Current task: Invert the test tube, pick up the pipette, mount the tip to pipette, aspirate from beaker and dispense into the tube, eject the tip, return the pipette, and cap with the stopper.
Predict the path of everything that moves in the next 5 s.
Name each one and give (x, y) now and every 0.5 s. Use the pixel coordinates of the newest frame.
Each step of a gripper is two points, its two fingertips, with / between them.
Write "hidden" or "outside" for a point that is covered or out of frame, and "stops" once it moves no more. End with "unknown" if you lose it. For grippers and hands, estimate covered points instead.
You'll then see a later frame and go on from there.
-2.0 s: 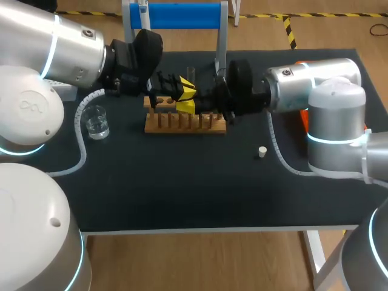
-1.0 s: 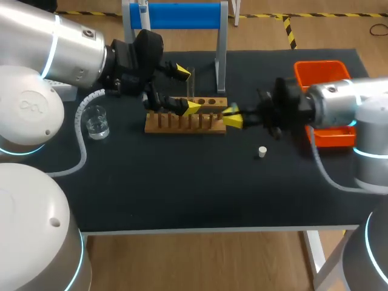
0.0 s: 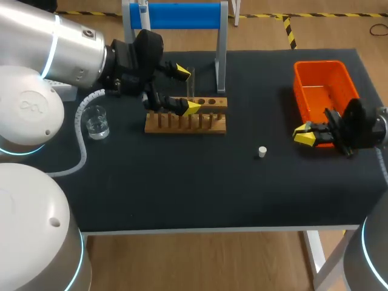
robot's left gripper: (190, 78)/(199, 106) (190, 78)/(199, 106) (188, 77)/(197, 105) (146, 64)/(159, 88) (123, 48)/(143, 68) (115, 38)/(140, 51) (118, 31)/(146, 39) (122, 25)/(151, 32) (126, 22)/(157, 26) (130, 21)/(161, 22) (135, 23)/(163, 23)

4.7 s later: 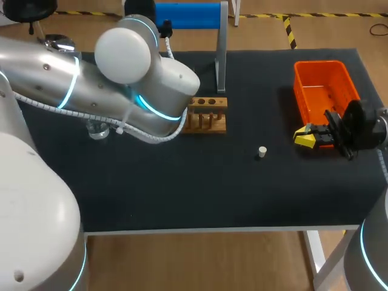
robot's left gripper: (133, 21)/(163, 21) (136, 24)/(161, 23) (141, 23)/(155, 22) (137, 19)/(156, 18) (136, 16)/(153, 16) (136, 16)/(153, 15) (136, 16)/(153, 15) (136, 17)/(151, 17) (137, 17)/(151, 17) (141, 16)/(148, 16) (139, 1)/(147, 1)

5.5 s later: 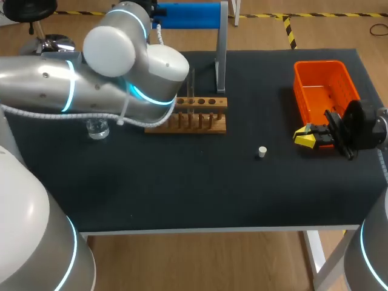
white pipette with blue shaft: hidden (144, 13) (137, 19) (139, 19) (160, 25) (173, 30) (189, 29) (204, 28) (212, 27) (216, 27) (216, 27)
robot's left gripper: outside outside outside/(142, 3) outside/(147, 2) (165, 6)/(169, 12) (180, 13)/(183, 19) (197, 10)/(200, 17) (212, 9)/(214, 15) (223, 9)/(225, 15) stops

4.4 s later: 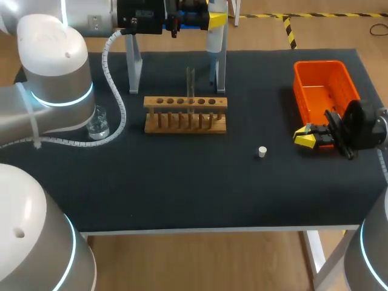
translucent blue pipette tip: (306, 131) (306, 131) (306, 131) (306, 131) (306, 131) (306, 131) (306, 131) (306, 131) (306, 131) (306, 131) (292, 125)
robot's right gripper: (293, 139)/(292, 137) (293, 139)/(292, 137) (293, 139)/(292, 137) (293, 139)/(292, 137) (293, 139)/(292, 137) (293, 139)/(292, 137) (293, 139)/(292, 137) (293, 139)/(292, 137) (293, 139)/(292, 137) (293, 139)/(292, 137) (284, 134)/(283, 132)

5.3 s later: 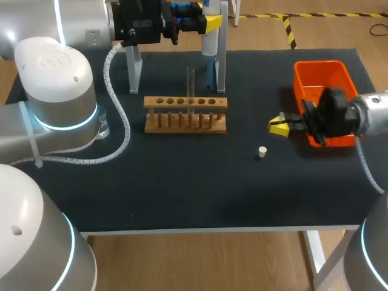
translucent blue pipette tip: (281, 121) (254, 114) (239, 116) (226, 114) (219, 109) (215, 105) (211, 102) (209, 100) (209, 99) stops
robot's right gripper: (268, 128)/(267, 127) (242, 121)/(241, 120) (226, 124)/(226, 122) (215, 121)/(215, 119) (205, 115)/(205, 113) (201, 110)/(201, 109) (199, 109)/(199, 107) (198, 107)/(197, 105) (197, 106)/(197, 105) (197, 105)/(196, 103) (197, 103)/(196, 102)

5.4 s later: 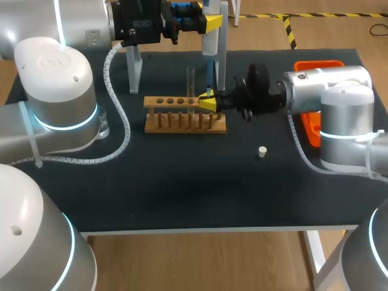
robot's right gripper: (197, 103)/(197, 101) (197, 102)/(197, 101) (197, 102)/(197, 101) (196, 102)/(196, 101) (195, 102)/(194, 100) (194, 101)/(194, 100) (194, 99)/(193, 97) (194, 95)/(194, 94) (195, 89)/(195, 88) (201, 101)/(197, 86) (224, 125)/(216, 100)

